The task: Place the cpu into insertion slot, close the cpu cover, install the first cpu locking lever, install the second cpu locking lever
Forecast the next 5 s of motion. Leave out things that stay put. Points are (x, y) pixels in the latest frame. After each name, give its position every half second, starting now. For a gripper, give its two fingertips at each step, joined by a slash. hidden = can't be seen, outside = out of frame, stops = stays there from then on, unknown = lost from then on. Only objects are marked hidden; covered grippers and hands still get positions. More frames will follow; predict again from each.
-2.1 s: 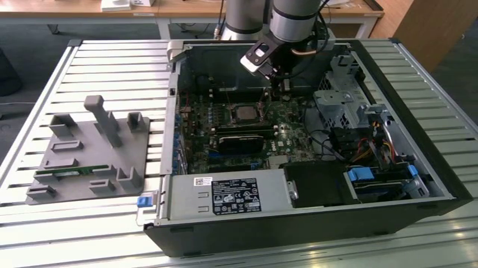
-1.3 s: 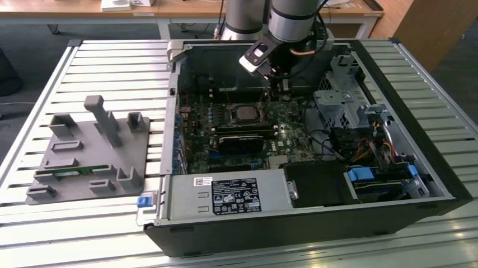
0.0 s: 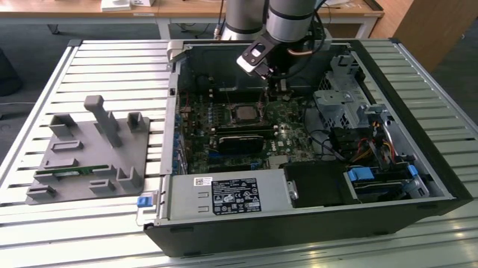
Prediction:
metal CPU socket cover: (263, 103) (262, 103) (262, 103) (261, 103) (258, 105) (254, 107) (251, 110) (247, 112) stops

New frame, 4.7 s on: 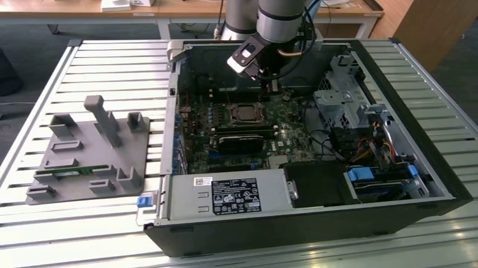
gripper: (264, 105)/(264, 104) (263, 105)/(263, 104) (262, 105)/(262, 104) (257, 106)/(257, 106) (255, 108)/(255, 108) (252, 110)/(252, 110) (247, 111)/(247, 111) (245, 112)/(245, 112) (242, 113)/(242, 113) (240, 114)/(240, 114) (239, 116)/(239, 116)

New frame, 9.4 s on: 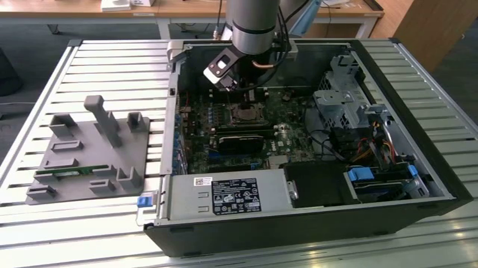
gripper: (245, 112)/(245, 112) (245, 111)/(245, 111) (245, 108)/(245, 108) (246, 104)/(246, 104) (246, 101)/(246, 101) (246, 99)/(246, 99) stops

